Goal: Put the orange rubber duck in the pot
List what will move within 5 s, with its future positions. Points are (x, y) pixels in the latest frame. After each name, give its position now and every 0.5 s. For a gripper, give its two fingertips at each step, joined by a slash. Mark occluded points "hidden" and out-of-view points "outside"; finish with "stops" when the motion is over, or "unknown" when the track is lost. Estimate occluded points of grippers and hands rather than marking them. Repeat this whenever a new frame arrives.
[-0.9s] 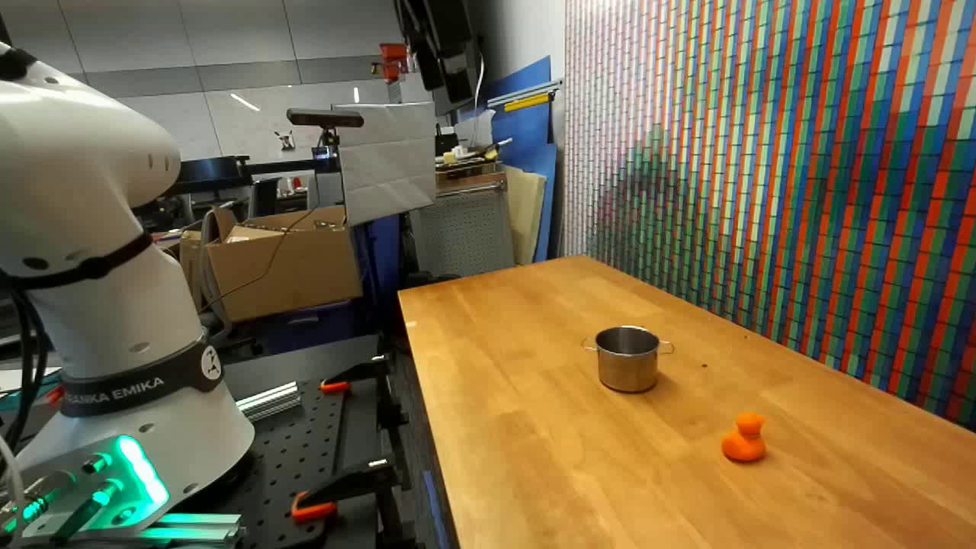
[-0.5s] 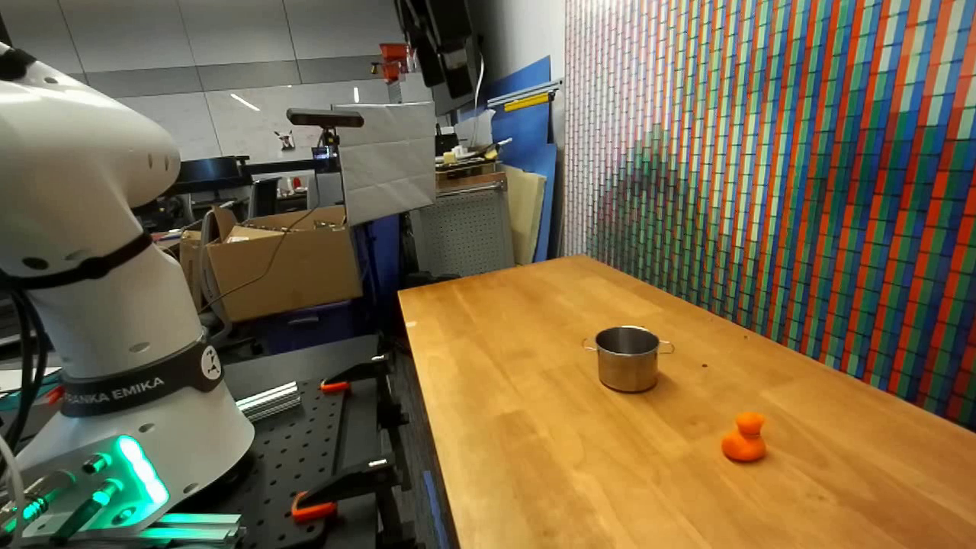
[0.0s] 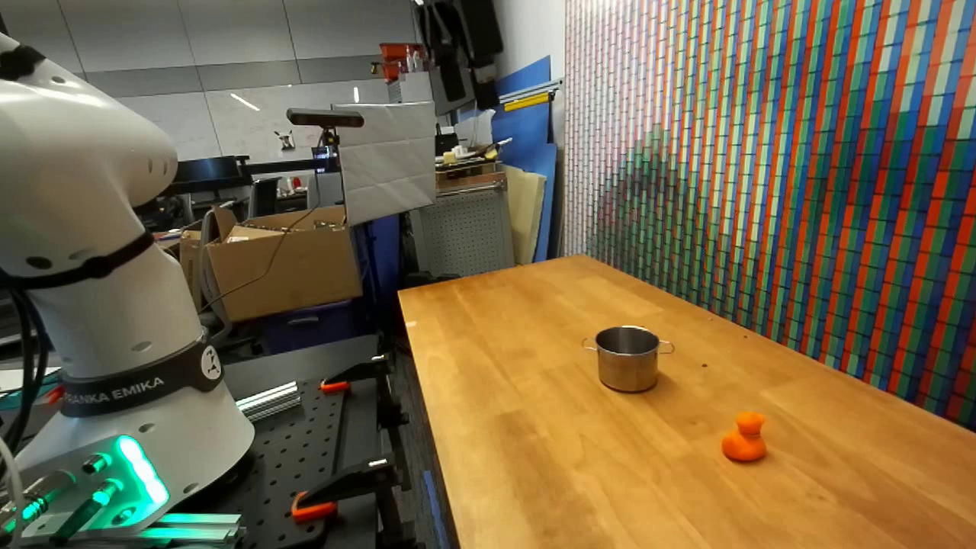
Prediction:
orange rubber duck: (744, 439) (744, 439) (744, 439) (744, 439) (742, 438) (738, 436) (729, 415) (714, 365) (656, 302) (622, 319) (621, 350)
gripper: (490, 108)/(460, 101) (597, 152)/(553, 146) (702, 246)/(645, 227) (750, 346)/(687, 312) (763, 416)/(702, 374) (768, 456)/(713, 415) (753, 456)/(727, 435) (740, 403)/(715, 386) (663, 317)/(646, 304) (628, 339)/(613, 324) (626, 355)/(610, 339)

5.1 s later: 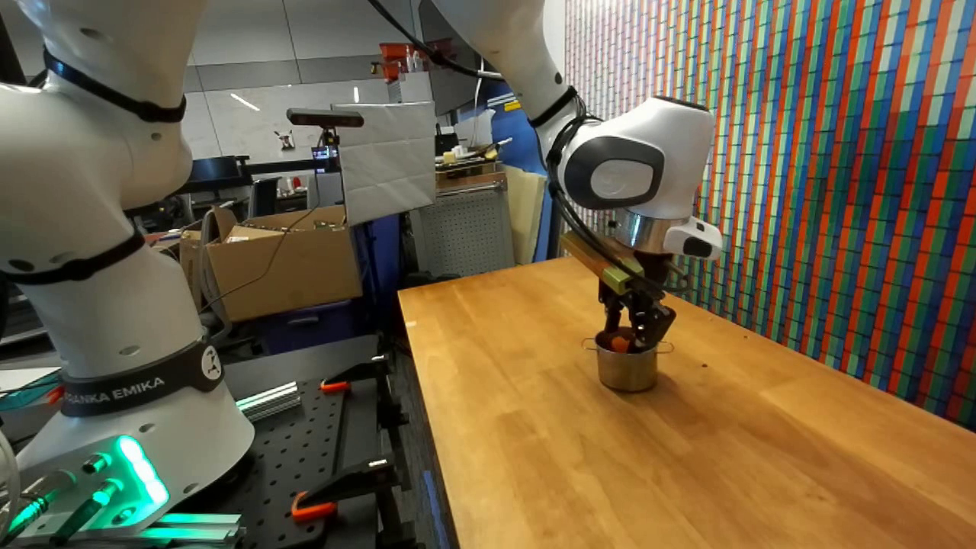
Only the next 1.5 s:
gripper: (632, 355)/(611, 334) (666, 313)/(626, 285) (634, 233)/(594, 212) (597, 195)/(560, 173)

